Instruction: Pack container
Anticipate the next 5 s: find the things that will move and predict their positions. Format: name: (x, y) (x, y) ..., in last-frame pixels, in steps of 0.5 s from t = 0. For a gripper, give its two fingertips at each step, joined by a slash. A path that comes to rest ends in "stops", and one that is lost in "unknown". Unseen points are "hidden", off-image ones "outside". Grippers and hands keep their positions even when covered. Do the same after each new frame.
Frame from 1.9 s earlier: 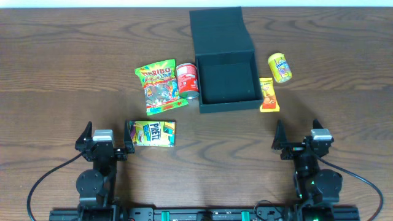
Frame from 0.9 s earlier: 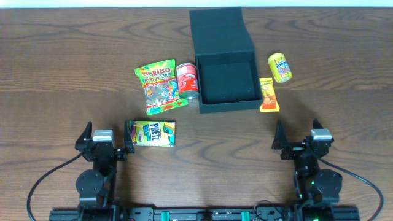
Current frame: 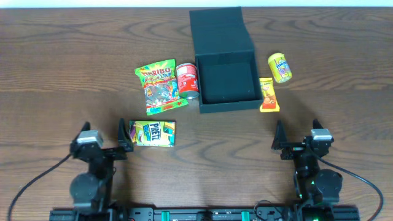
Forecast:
robot's left gripper: (91, 120)/(124, 118) (68, 84)/(112, 86) (107, 91)/(139, 85) (125, 99)/(152, 90) (144, 86)/(172, 86) (148, 88)/(174, 84) (150, 91)/(175, 86) (156, 90)/(172, 86) (160, 90)/(168, 88) (161, 90)/(163, 90) (159, 87)/(160, 86)

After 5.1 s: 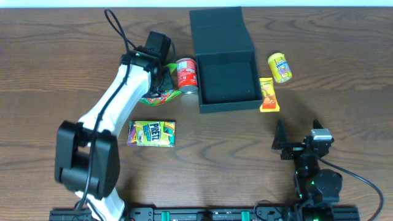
green Haribo candy bag: (157, 82) (189, 76) (204, 65) (217, 78) (219, 82) (219, 81) (216, 81) (212, 81) (208, 81) stops
small red can: (187, 76) hidden hidden (187, 76) (187, 76) (187, 76) hidden hidden hidden (176, 77) (176, 77)
dark box with hinged lid: (225, 61) (225, 61) (225, 61) (225, 61) (225, 61) (225, 61) (223, 61) (220, 61) (217, 61) stops
robot's left gripper: (160, 84)/(161, 84) (192, 75)/(193, 75) (208, 61)/(210, 61) (213, 73)/(223, 73) (225, 67)/(235, 68) (223, 83)/(224, 83) (214, 83)/(215, 83) (204, 84)/(204, 84) (210, 59)/(210, 59) (168, 57)/(195, 71) (141, 50)/(173, 49)

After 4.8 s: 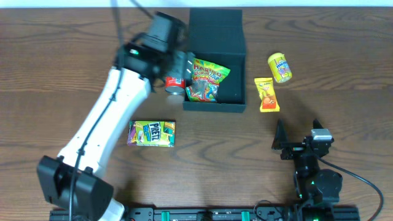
small red can: (176, 77) (176, 77) (173, 77) (170, 76) (170, 77) (170, 77) (170, 77) (169, 78) (169, 74) (192, 69) hidden
robot's left gripper: (158, 57)/(189, 63) (151, 53)/(180, 53) (159, 66)/(185, 66) (160, 71)/(185, 72) (159, 70)/(183, 76) (161, 70)/(184, 79) (164, 71)/(182, 78) (166, 72)/(181, 78) (165, 71)/(180, 77) (181, 60)/(198, 64) (224, 63)/(242, 68)

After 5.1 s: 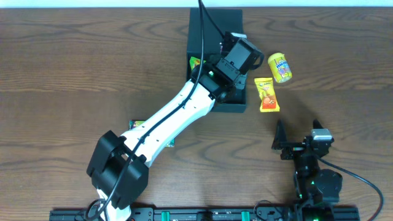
small red can: hidden hidden (234, 84) (233, 84) (233, 86) (233, 86) (233, 86) (233, 86) (233, 89) stops
robot's left gripper: (224, 62)/(242, 67) (221, 70)/(242, 73) (222, 68)/(244, 72) (233, 69)/(233, 70) (237, 81)/(237, 82) (241, 70)/(243, 70) (235, 50)/(237, 50) (237, 52)/(240, 52) (235, 64)/(236, 64) (238, 67)/(238, 67) (218, 62)/(218, 62)

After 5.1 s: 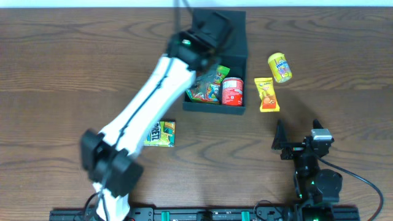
green Pretz snack box: (152, 133) (152, 133) (152, 133) (152, 133) (152, 133) (152, 133) (152, 133) (150, 135) (150, 136) (156, 123) (168, 110)
robot's left gripper: (202, 68)/(202, 68) (157, 96)/(158, 96) (146, 137)/(158, 143) (151, 132)/(178, 146) (158, 148)/(171, 120) (156, 148)/(156, 120) (155, 146)/(155, 120) (152, 146)/(155, 124) (151, 142)/(155, 128) (155, 125)/(168, 119) (162, 84)/(178, 84)

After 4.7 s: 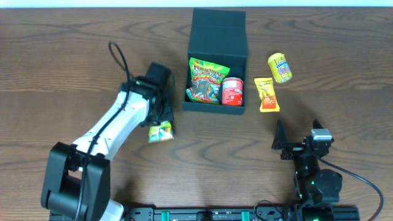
green Pretz snack box: (158, 118) (175, 104) (192, 89) (202, 81) stops
robot's left gripper: (155, 116)/(170, 114) (175, 69)/(192, 71) (194, 64)/(211, 68) (193, 70)/(209, 73) (207, 75)/(208, 76) (207, 84)/(207, 84) (211, 80)/(211, 81) (235, 107)/(235, 107) (188, 109)/(189, 110) (82, 120)/(113, 119) (97, 115)/(134, 114)
robot's right gripper: (280, 121)/(313, 120) (280, 121)/(313, 120) (280, 121)/(313, 120) (280, 121)/(313, 120) (280, 121)/(313, 120) (280, 121)/(313, 120) (280, 121)/(313, 120) (280, 121)/(313, 120) (280, 121)/(313, 120) (289, 125)/(323, 129) (303, 113)/(340, 121)

